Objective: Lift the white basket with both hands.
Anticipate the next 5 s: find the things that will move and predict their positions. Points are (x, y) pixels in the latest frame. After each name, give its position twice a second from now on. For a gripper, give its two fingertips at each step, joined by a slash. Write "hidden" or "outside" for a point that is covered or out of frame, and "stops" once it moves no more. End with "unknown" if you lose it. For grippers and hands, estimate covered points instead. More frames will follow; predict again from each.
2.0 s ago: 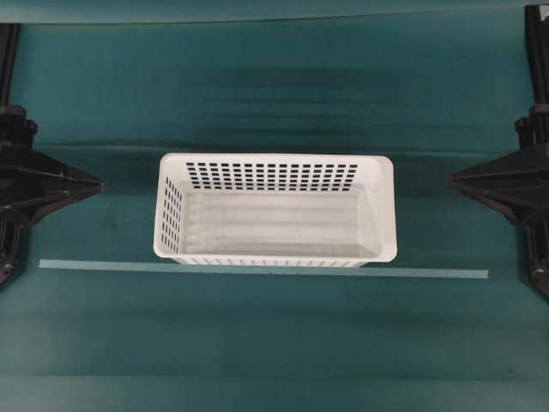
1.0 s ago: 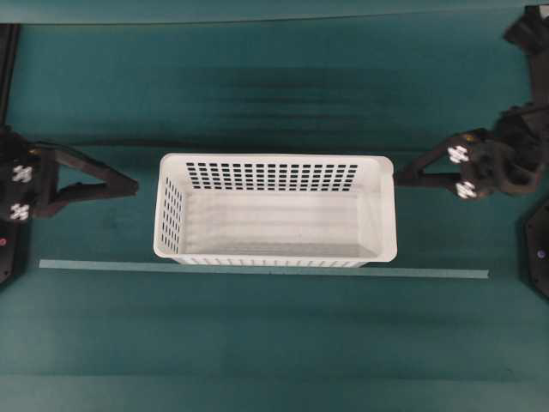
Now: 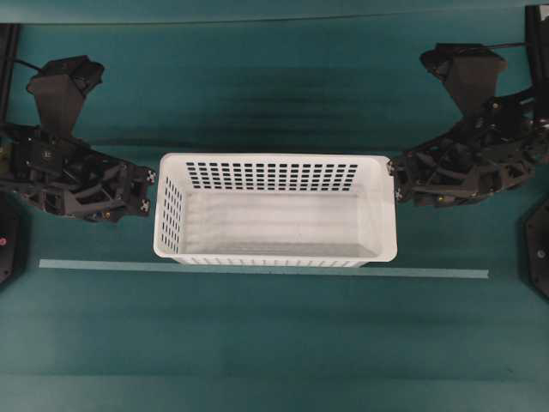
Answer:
white plastic basket: (275, 209) (275, 209) (275, 209) (275, 209) (275, 209) (275, 209) (275, 208) (274, 204) (274, 184) (285, 157) (290, 121)
robot's left gripper: (156, 208)/(156, 208) (134, 208)/(181, 210) (140, 204)/(192, 205) (164, 215)/(213, 217) (165, 218)/(214, 220) (190, 221)/(201, 221) (191, 221)/(201, 221) (189, 219)/(199, 219) (169, 198)/(180, 199) (176, 177)/(188, 179) (163, 140)/(177, 142)
robot's right gripper: (410, 200)/(414, 199) (372, 199)/(423, 194) (351, 209)/(405, 207) (344, 223)/(396, 220) (342, 223)/(393, 221) (357, 220)/(368, 221) (356, 220)/(366, 220) (358, 216)/(369, 216) (371, 201)/(383, 201) (398, 174)/(412, 173) (412, 141)/(427, 140)

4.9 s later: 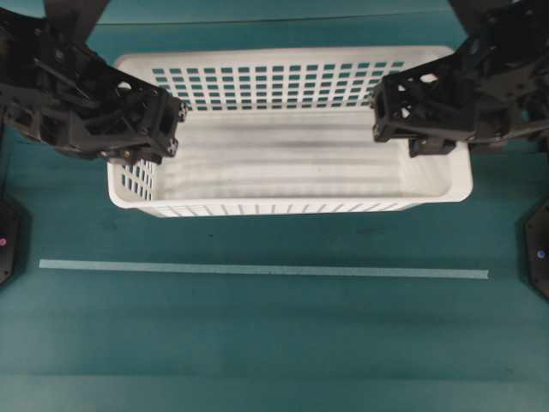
white plastic basket: (289, 130) (292, 100) (298, 71) (302, 57) (307, 57) (298, 77) (289, 123) (287, 171) (283, 195) (274, 208) (274, 211)
robot's left gripper: (165, 148)/(178, 150) (171, 122)/(186, 124) (157, 88)/(172, 90) (141, 74)/(158, 76) (147, 76)/(164, 80) (141, 104)/(157, 108) (148, 153)/(161, 156) (161, 183)/(172, 186) (169, 199)/(179, 202) (174, 210)/(182, 212) (184, 212)/(191, 213)
robot's right gripper: (406, 150)/(421, 149) (418, 122)/(435, 121) (433, 91)/(451, 90) (445, 76)/(464, 75) (452, 80)/(471, 79) (446, 93)/(465, 91) (417, 150)/(432, 148) (397, 189)/(410, 188) (379, 213)/(391, 212) (364, 222)/(375, 221) (360, 229)/(371, 228)

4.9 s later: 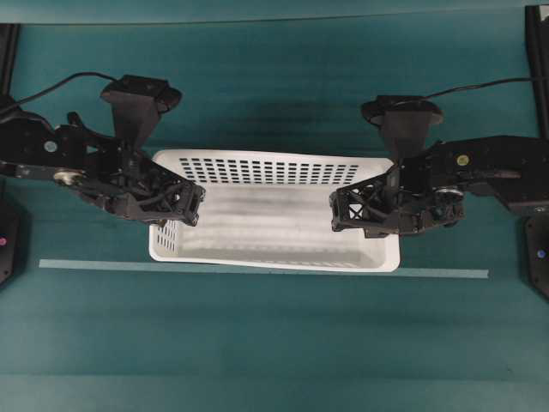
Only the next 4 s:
robot's left gripper: (182, 208)/(188, 210) (187, 214)/(193, 216) (188, 214)/(195, 216) (185, 213)/(212, 220) (177, 213)/(224, 227) (175, 213)/(222, 227) (154, 197)/(199, 214) (138, 173)/(162, 206) (125, 153)/(122, 211)
robot's right gripper: (360, 227)/(371, 226) (358, 230)/(368, 229) (356, 231)/(366, 230) (348, 231)/(369, 230) (333, 234)/(383, 228) (340, 218)/(390, 214) (361, 195)/(408, 192) (402, 183)/(423, 165) (451, 212)/(444, 149)

